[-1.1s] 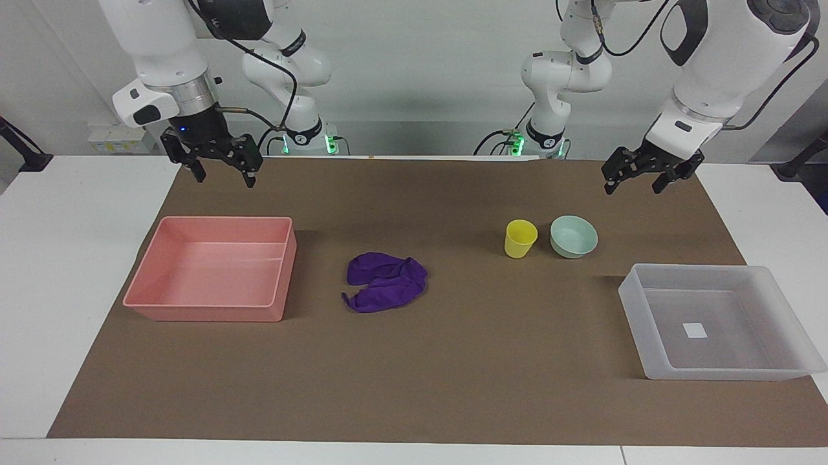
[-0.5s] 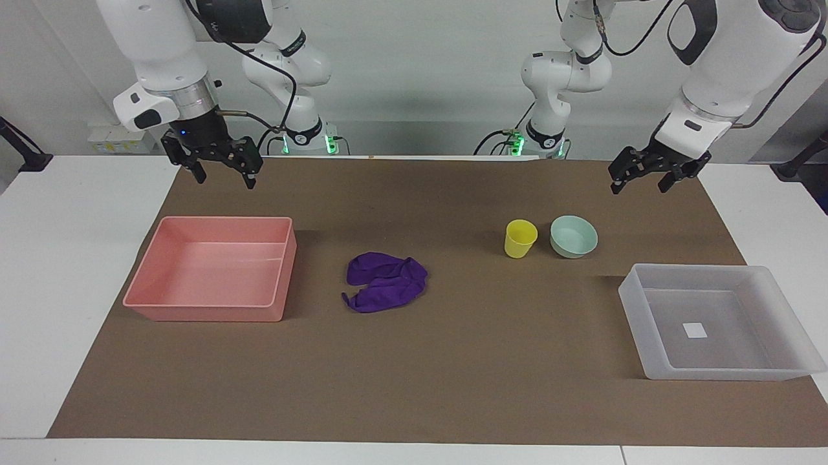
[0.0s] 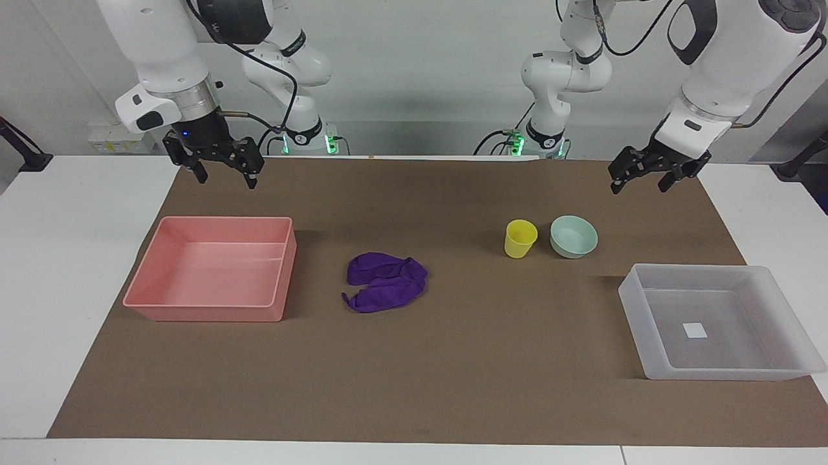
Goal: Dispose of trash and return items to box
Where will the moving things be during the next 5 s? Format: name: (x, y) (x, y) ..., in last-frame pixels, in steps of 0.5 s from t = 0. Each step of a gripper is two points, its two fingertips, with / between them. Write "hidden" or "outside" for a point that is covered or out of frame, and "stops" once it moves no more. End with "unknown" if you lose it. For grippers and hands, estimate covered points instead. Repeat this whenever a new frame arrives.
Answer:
purple cloth: (386, 282) (386, 282) (386, 282) (386, 282) (386, 282) (387, 284) (390, 290) (390, 293) (380, 296) (336, 271) (286, 243)
mint green bowl: (573, 236) (573, 236) (573, 236) (573, 236) (573, 236) (579, 232) (595, 221) (621, 232) (699, 301) (682, 316) (681, 316)
robot's left gripper: (617, 189)/(661, 187) (613, 183)/(656, 181) (620, 188)/(655, 186) (591, 225)/(621, 224) (582, 230)/(611, 230) (585, 234)/(590, 234) (604, 226)/(605, 226) (694, 228)/(695, 228) (712, 300)/(713, 300) (693, 311)/(705, 308) (702, 270)/(736, 269)
robot's right gripper: (207, 179)/(252, 184) (231, 197)/(275, 202) (294, 230)/(333, 239) (348, 250)/(375, 269) (377, 256)/(395, 279) (377, 267)/(390, 288) (378, 283)/(389, 302) (381, 288)/(389, 301) (374, 293)/(375, 294) (334, 255)/(335, 256) (275, 229)/(276, 230)

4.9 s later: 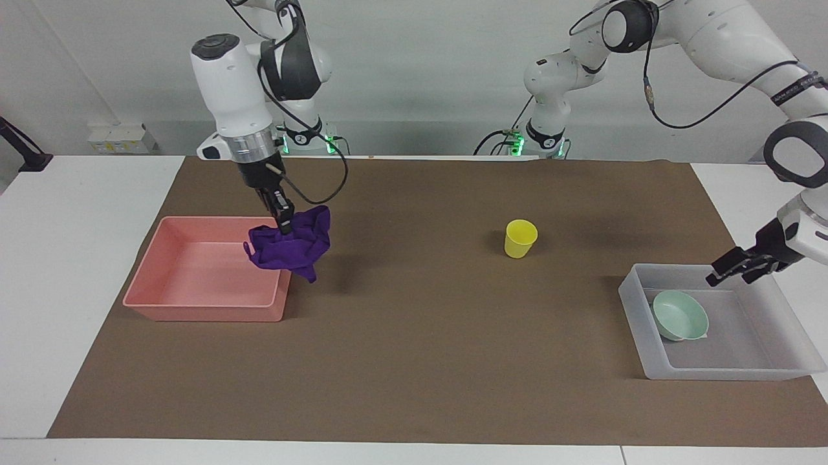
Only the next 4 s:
purple cloth: (291, 244) (254, 239) (244, 241) (233, 257) (243, 273) stops
yellow cup: (520, 238) (520, 238) (520, 238) (522, 238) (532, 238) (596, 259) (684, 301) (677, 307) (678, 307)
robot's left gripper: (713, 282)/(746, 279) (577, 233)/(613, 233) (527, 234)/(560, 234) (532, 243)/(540, 243) (577, 238)/(578, 238) (708, 257)/(710, 257) (692, 300)/(693, 299) (687, 303)/(704, 297) (689, 238)/(729, 235)
robot's right gripper: (285, 230)/(286, 231) (240, 224)/(241, 225) (221, 235)/(222, 236) (208, 222)/(228, 238) (209, 187)/(246, 200) (207, 174)/(247, 184) stops

